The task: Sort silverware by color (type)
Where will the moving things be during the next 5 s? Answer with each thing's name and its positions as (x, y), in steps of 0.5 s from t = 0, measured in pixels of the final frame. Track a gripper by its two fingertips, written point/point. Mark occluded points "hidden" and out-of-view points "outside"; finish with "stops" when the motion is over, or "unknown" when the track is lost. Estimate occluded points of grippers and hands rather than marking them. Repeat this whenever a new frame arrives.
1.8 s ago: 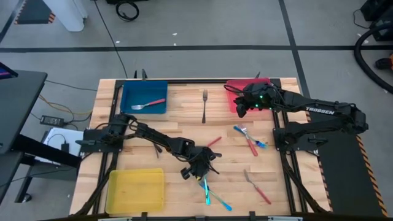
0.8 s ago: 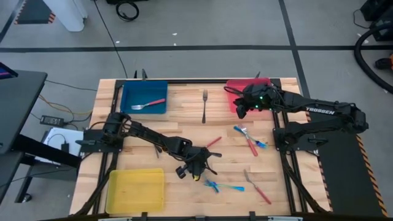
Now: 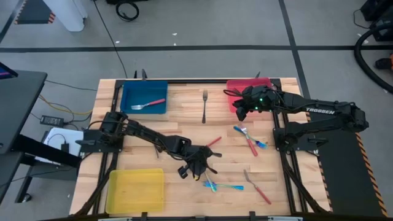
iridescent fork: (207, 177) (207, 177) (208, 177) (208, 176) (207, 174) (196, 167) (177, 162) (163, 163) (152, 165) (147, 171) (136, 180)
robot's left gripper: (205, 168)/(203, 170) (208, 168)/(204, 171) (206, 168)/(202, 171) (204, 169)/(203, 169) (203, 167)/(203, 167) (190, 161)/(189, 161) (164, 158)/(164, 158) (147, 164)/(147, 164) (146, 165)/(146, 166) (141, 175)/(141, 176) (129, 183)/(129, 184)
robot's right gripper: (232, 105)/(234, 103) (232, 105)/(234, 103) (232, 104)/(234, 102) (232, 104)/(234, 102) (232, 105)/(234, 102) (231, 108)/(233, 106) (230, 112)/(231, 110) (229, 117)/(230, 115) (229, 118)/(230, 115) (230, 114)/(231, 111) (230, 114)/(231, 111)

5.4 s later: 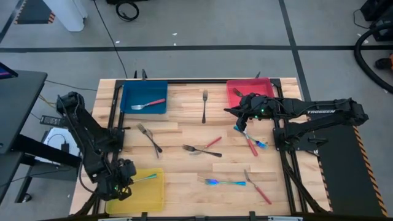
robot's left gripper: (133, 183)/(133, 183) (135, 180)/(136, 181) (135, 179)/(137, 183) (147, 174)/(147, 179) (171, 143)/(171, 148) (191, 140)/(190, 145) (197, 147)/(196, 152) (198, 148)/(198, 153) (197, 150)/(197, 154) stops
robot's right gripper: (230, 112)/(231, 110) (230, 112)/(231, 110) (229, 115)/(230, 111) (216, 125)/(216, 122) (209, 117)/(209, 114) stops

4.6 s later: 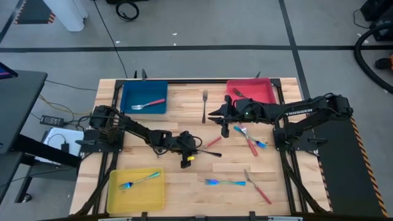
pink-handled fork: (206, 147) (206, 146) (195, 136) (173, 117) (156, 103) (148, 97) (150, 99) stops
robot's left gripper: (197, 152)/(197, 153) (198, 152)/(198, 153) (192, 144)/(192, 144) (167, 122)/(167, 122) (146, 105)/(146, 105) (146, 106)/(146, 106) (148, 109)/(148, 109) (148, 106)/(149, 108) (149, 105)/(151, 109) (156, 107)/(157, 110) (158, 110)/(160, 113)
robot's right gripper: (208, 119)/(208, 115) (208, 119)/(208, 115) (208, 119)/(209, 115) (208, 119)/(209, 115) (208, 119)/(209, 115) (207, 118)/(208, 115) (211, 121)/(212, 117) (212, 120)/(213, 116) (216, 112)/(217, 109) (220, 106)/(222, 103) (225, 92)/(227, 90)

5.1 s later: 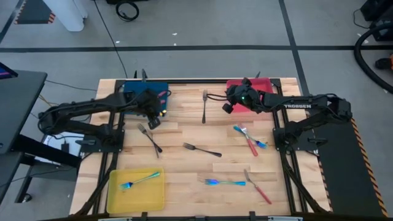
robot's left gripper: (159, 111)/(161, 114) (169, 109)/(170, 113) (169, 109)/(170, 113) (170, 109)/(170, 113) (171, 108)/(171, 112) (171, 107)/(172, 111) (174, 105)/(175, 109) stops
robot's right gripper: (225, 92)/(227, 89) (229, 110)/(230, 107) (244, 128)/(247, 126) (240, 127)/(242, 125) (225, 124)/(227, 122) (215, 128)/(216, 124) (205, 144)/(205, 139) (199, 151)/(199, 146) (202, 152)/(202, 148) (204, 150)/(205, 146) (204, 148)/(204, 148)

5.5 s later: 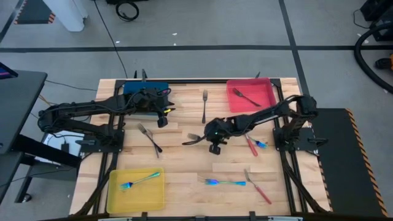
black fork: (207, 139) (226, 119) (244, 99) (251, 95) stops
robot's left gripper: (174, 104)/(175, 109) (173, 106)/(174, 110) (173, 106)/(174, 110) (173, 106)/(174, 110) (173, 106)/(174, 110) (168, 111)/(168, 115) (159, 124)/(162, 127) (147, 135)/(151, 137) (149, 136)/(152, 137) (151, 138)/(154, 140) (152, 139)/(155, 141)
robot's right gripper: (207, 140)/(207, 139) (221, 110)/(221, 110) (245, 88)/(245, 88) (249, 94)/(249, 94) (249, 96)/(250, 94) (247, 92)/(249, 90) (245, 91)/(247, 88) (244, 92)/(246, 90) (242, 94)/(243, 92) stops

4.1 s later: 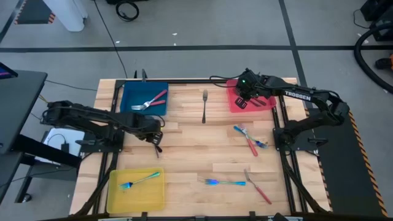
iridescent fork: (154, 144) (154, 144) (154, 144) (152, 144) (150, 147) (146, 155) (141, 168) (137, 174) (140, 172) (143, 170) (145, 169)
yellow tray: (136, 190) (136, 190) (136, 190) (136, 190) (136, 190) (136, 190) (136, 190) (137, 189) (138, 185) (140, 182) (141, 180)
robot's left gripper: (148, 137)/(152, 138) (150, 138)/(154, 140) (152, 139)/(155, 141) (153, 140)/(153, 140) (154, 140)/(154, 140) (150, 151)/(150, 151) (141, 170)/(141, 170) (144, 177)/(144, 177) (144, 177)/(144, 179) (150, 164)/(150, 167) (154, 159)/(155, 161)

